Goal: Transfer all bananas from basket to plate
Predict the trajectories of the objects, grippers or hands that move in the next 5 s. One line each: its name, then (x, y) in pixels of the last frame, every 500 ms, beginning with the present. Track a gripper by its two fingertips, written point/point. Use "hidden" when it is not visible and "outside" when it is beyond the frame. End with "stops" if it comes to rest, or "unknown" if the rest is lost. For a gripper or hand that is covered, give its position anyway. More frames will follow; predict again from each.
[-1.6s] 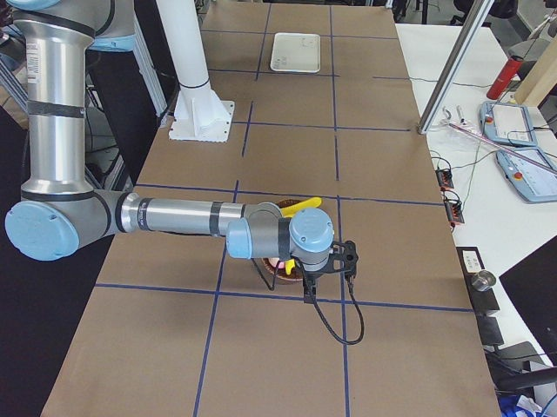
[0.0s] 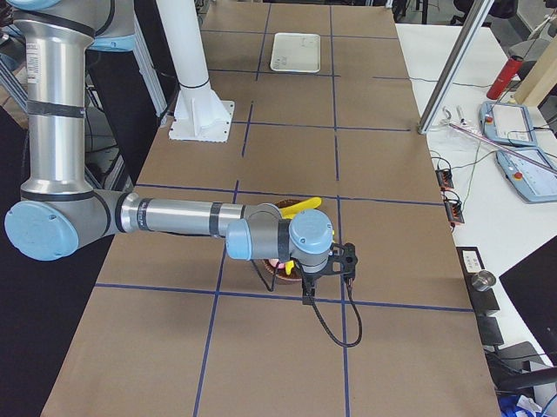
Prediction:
robot's right gripper: (310, 264)/(309, 296) (311, 263)/(310, 294) (312, 261)/(311, 292) (320, 246)/(321, 277) (319, 239)/(322, 270) (319, 223)/(321, 251) (322, 211)/(319, 236) (316, 213)/(314, 231) (307, 215)/(306, 231) (301, 221)/(300, 238) (298, 222)/(297, 238)

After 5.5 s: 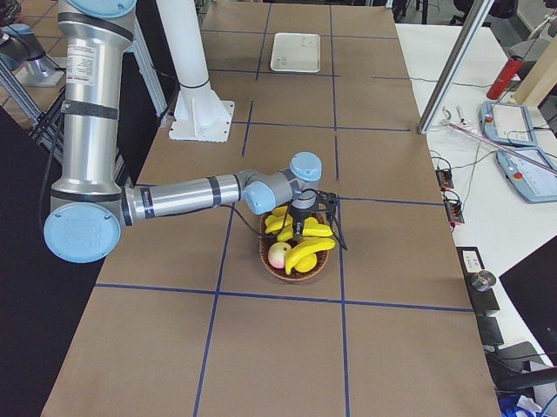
yellow banana: (305, 231) (305, 231) (306, 232) (307, 233) (306, 230) (306, 227) (310, 218) (314, 210) (318, 197) (315, 160) (312, 122)
robot's left gripper: outside/(309, 2) outside/(309, 2) outside/(309, 2) outside/(309, 2) outside/(309, 2) outside/(309, 2) outside/(309, 2) outside/(309, 2) outside/(309, 2) outside/(312, 1) outside
robot's right gripper: (297, 223)/(296, 239) (297, 224)/(296, 239) (298, 224)/(297, 239) (298, 227)/(297, 238) (298, 224)/(297, 234) (297, 222)/(296, 231) (298, 219)/(297, 229) (303, 213)/(302, 223) (308, 194)/(307, 205) (318, 155)/(319, 166) (307, 114)/(309, 124)

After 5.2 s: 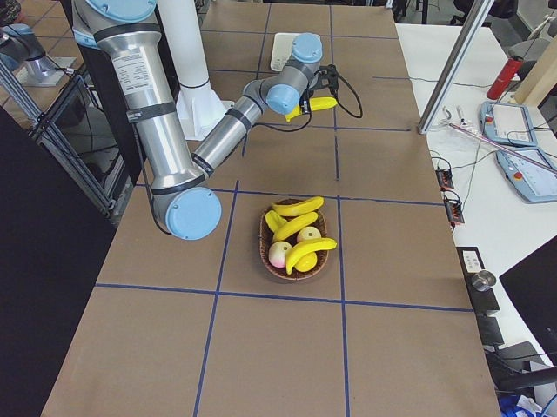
yellow banana: (311, 106) (306, 95) (301, 84) (296, 73) (296, 71) (296, 70) (295, 70) (295, 70) (293, 70) (295, 71) (299, 67)
robot's left gripper: outside (329, 10)/(333, 8) (328, 30)/(332, 29) (327, 45)/(334, 40) (315, 60)/(324, 50) (303, 71)/(312, 61) (298, 76)/(307, 65) (299, 77)/(305, 70) (300, 76)/(303, 71) (301, 77)/(304, 73) (309, 81)/(312, 79)
robot's right gripper: (300, 102)/(301, 111) (287, 82)/(288, 91) (286, 72)/(287, 80) (287, 69)/(287, 78) (286, 68)/(286, 77) (285, 67)/(286, 75) (285, 67)/(286, 75) (285, 67)/(285, 76) (284, 64)/(285, 78) (283, 57)/(285, 78) (286, 60)/(287, 82)

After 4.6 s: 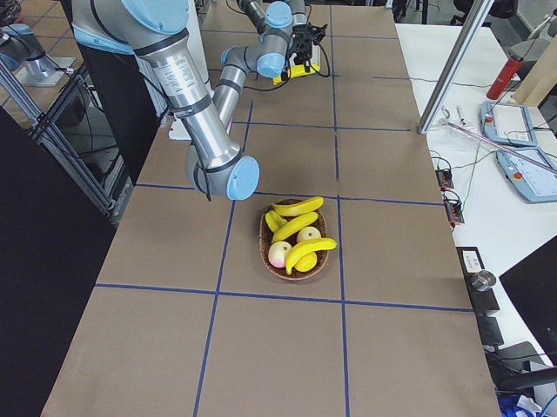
yellow banana: (296, 71) (301, 65) (305, 58) (298, 43) (293, 34) (295, 34) (297, 37) stops
robot's left gripper: (303, 78)/(307, 74) (311, 81)/(314, 79) (312, 61)/(315, 61) (303, 44)/(304, 45) (297, 38)/(299, 40) (301, 37)/(302, 40) (303, 37)/(305, 41) (304, 34)/(306, 40) (305, 29)/(308, 36) (310, 22)/(314, 25) (314, 28)/(317, 31)
robot's right gripper: (284, 57)/(285, 78) (288, 62)/(289, 83) (295, 71)/(295, 93) (299, 77)/(298, 98) (301, 77)/(300, 98) (301, 77)/(301, 98) (302, 77)/(301, 98) (302, 77)/(301, 98) (304, 78)/(303, 99) (310, 98)/(307, 119) (303, 139)/(296, 160)

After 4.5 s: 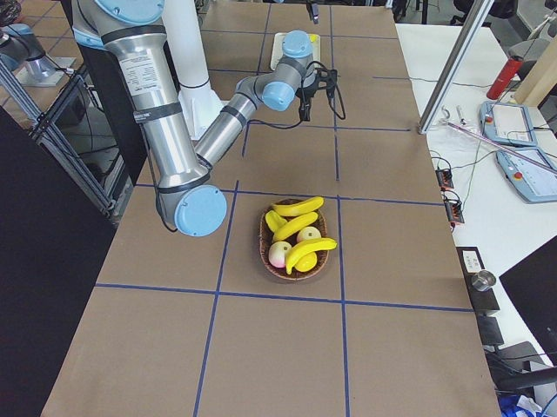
yellow banana: (298, 208) (298, 208) (298, 208) (298, 208) (298, 207) (298, 206) (298, 205) (300, 196) (305, 159) (307, 128) (302, 111)
robot's left gripper: (310, 22)/(314, 25) (314, 28)/(317, 31) (311, 41)/(315, 43) (310, 46)/(314, 49) (310, 47)/(314, 49) (310, 47)/(315, 49) (312, 48)/(316, 50) (311, 49)/(316, 51) (312, 51)/(317, 53) (315, 56)/(323, 56) (313, 64)/(324, 62)
robot's right gripper: (310, 99)/(307, 120) (302, 140)/(296, 160) (298, 166)/(291, 186) (295, 185)/(293, 204) (293, 196)/(291, 215) (288, 200)/(287, 216) (285, 206)/(284, 219) (285, 203)/(285, 211) (289, 170)/(289, 179) (294, 124)/(293, 132) (290, 107)/(288, 113)

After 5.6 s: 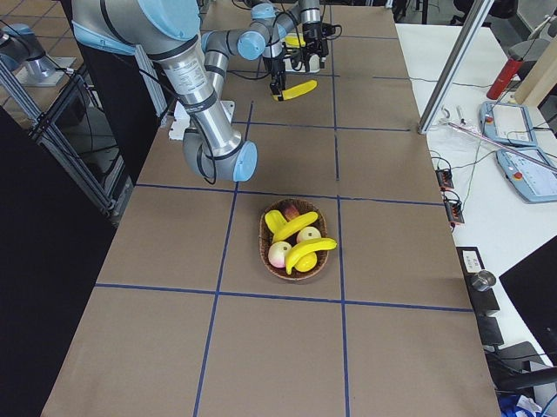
yellow banana: (297, 90) (297, 89) (297, 88) (298, 87) (298, 86) (298, 85) (301, 84) (304, 84) (307, 81) (308, 59) (303, 47)
robot's left gripper: (307, 73)/(320, 70) (301, 79)/(315, 75) (297, 84)/(312, 80) (295, 88)/(309, 84) (299, 89)/(306, 87) (301, 87)/(306, 85) (302, 88)/(307, 86) (307, 88)/(312, 87) (313, 82)/(318, 81) (311, 60)/(315, 61) (299, 49)/(302, 51)
robot's right gripper: (283, 95)/(281, 101) (284, 92)/(281, 98) (284, 91)/(282, 97) (284, 90)/(282, 96) (284, 90)/(281, 96) (283, 86)/(280, 95) (281, 76)/(277, 91) (274, 70)/(270, 86) (274, 71)/(269, 87) (275, 81)/(271, 97) (275, 89)/(271, 103)

